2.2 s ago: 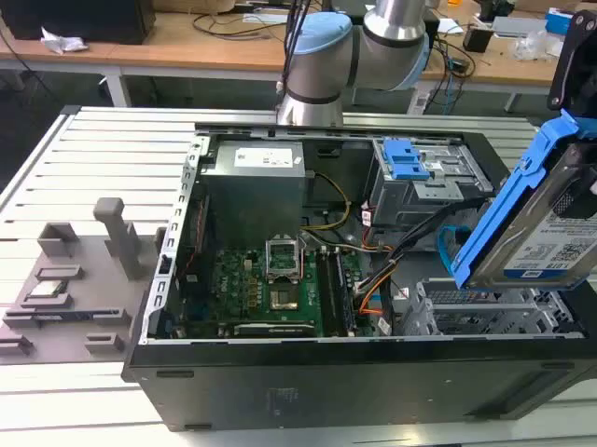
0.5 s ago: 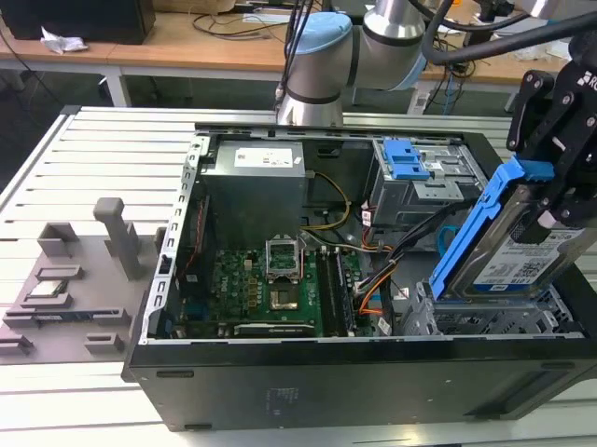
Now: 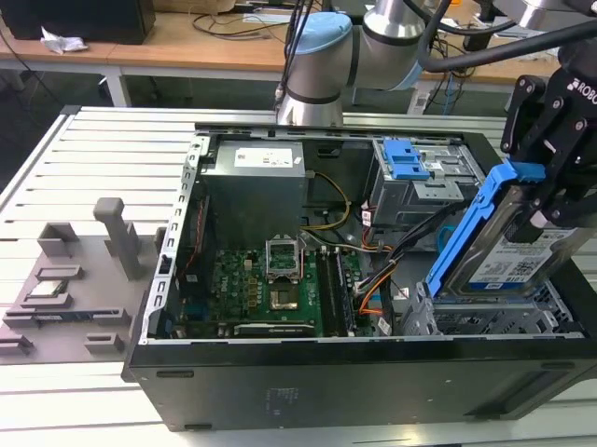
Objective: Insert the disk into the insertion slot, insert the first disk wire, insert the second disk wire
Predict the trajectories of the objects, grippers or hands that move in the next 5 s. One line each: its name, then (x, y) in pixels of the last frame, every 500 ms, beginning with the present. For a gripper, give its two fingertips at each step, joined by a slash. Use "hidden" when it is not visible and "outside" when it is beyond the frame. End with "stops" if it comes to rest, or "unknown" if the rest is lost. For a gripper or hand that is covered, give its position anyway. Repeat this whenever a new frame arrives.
hard disk in blue caddy: (513, 237) (510, 243) (503, 255) (496, 265) (492, 271) (478, 291) (460, 318) stops
black two-finger gripper: (516, 239)/(511, 228) (513, 245)/(508, 233) (504, 256)/(500, 245) (498, 265)/(493, 254) (494, 271)/(490, 259) (493, 273)/(480, 253) (493, 272)/(470, 245) (489, 262)/(478, 248) (490, 258)/(484, 250) (493, 259)/(488, 251) (498, 259)/(493, 253)

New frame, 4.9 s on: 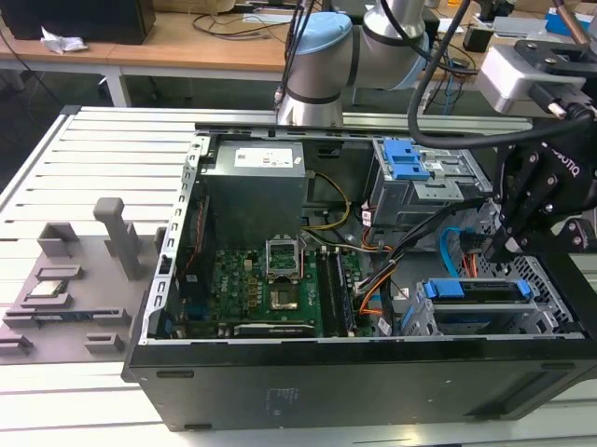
black two-finger gripper: (495, 259)/(491, 252) (508, 260)/(503, 253) (511, 263)/(507, 257) (512, 265)/(507, 259) (512, 265)/(507, 259) (508, 262)/(502, 254) (503, 258)/(496, 249) (497, 254)/(489, 243) (492, 249)/(482, 238) (489, 250)/(480, 238) (491, 256)/(484, 247)

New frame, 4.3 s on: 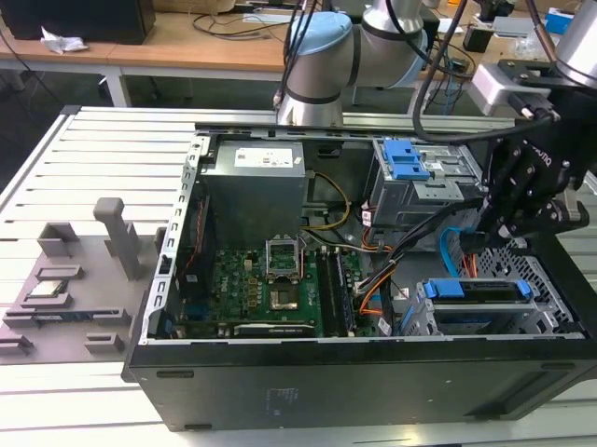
red, orange and black disk power wire: (474, 253) (476, 256) (477, 258) (479, 261) (482, 265) (483, 268) stops
black two-finger gripper: (489, 247)/(479, 235) (491, 254)/(482, 243) (492, 260)/(486, 252) (494, 266)/(489, 259) (497, 276)/(493, 269) (499, 282)/(494, 274) (499, 285)/(494, 277) stops

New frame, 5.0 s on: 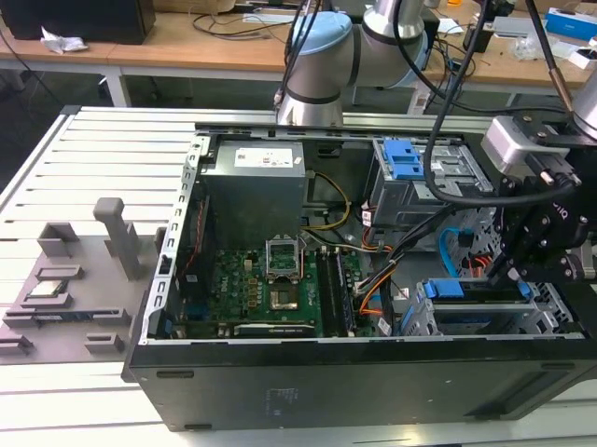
black two-finger gripper: (496, 287)/(492, 279) (501, 278)/(496, 271) (506, 270)/(500, 262) (510, 261)/(505, 253) (515, 252)/(509, 245) (517, 249)/(511, 241) (518, 247)/(512, 239) (518, 247)/(512, 239) (520, 250)/(510, 235) (519, 252)/(504, 227) (502, 244)/(489, 219)

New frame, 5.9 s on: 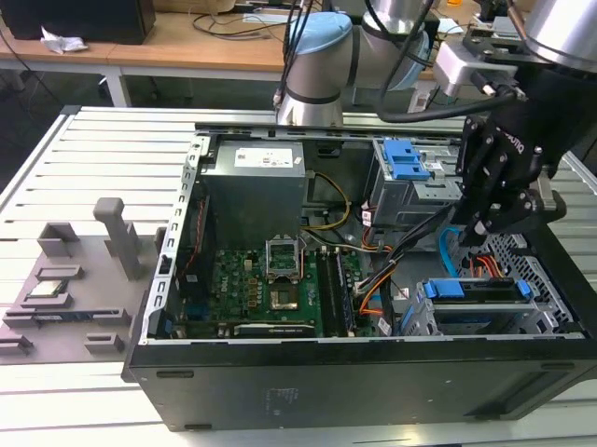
blue SATA data wire: (452, 246) (452, 246) (452, 246) (452, 246) (452, 246) (455, 250) (457, 254) (459, 257) (462, 259) stops
black two-finger gripper: (467, 245)/(456, 222) (465, 246)/(454, 224) (464, 248)/(451, 226) (462, 246)/(454, 231) (461, 245)/(456, 237) (464, 255)/(460, 247) (468, 266)/(463, 258) (471, 275)/(467, 268) (475, 280)/(471, 272) (477, 282)/(472, 275) (478, 284)/(473, 277)

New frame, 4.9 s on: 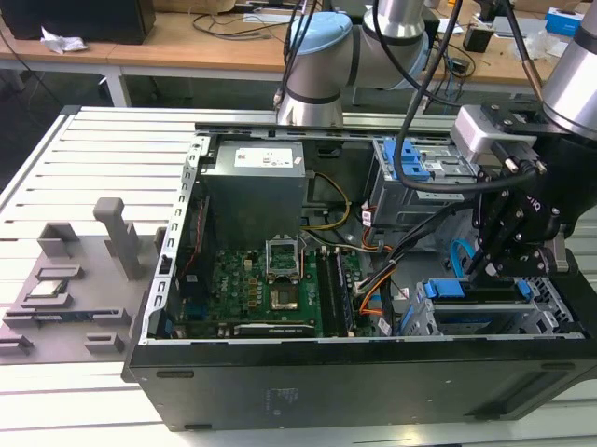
black two-finger gripper: (478, 284)/(473, 277) (479, 285)/(474, 277) (479, 286)/(475, 278) (480, 286)/(475, 279) (480, 287)/(476, 279) (483, 285)/(476, 275) (485, 283)/(477, 270) (484, 274)/(479, 266) (488, 276)/(483, 269) stops

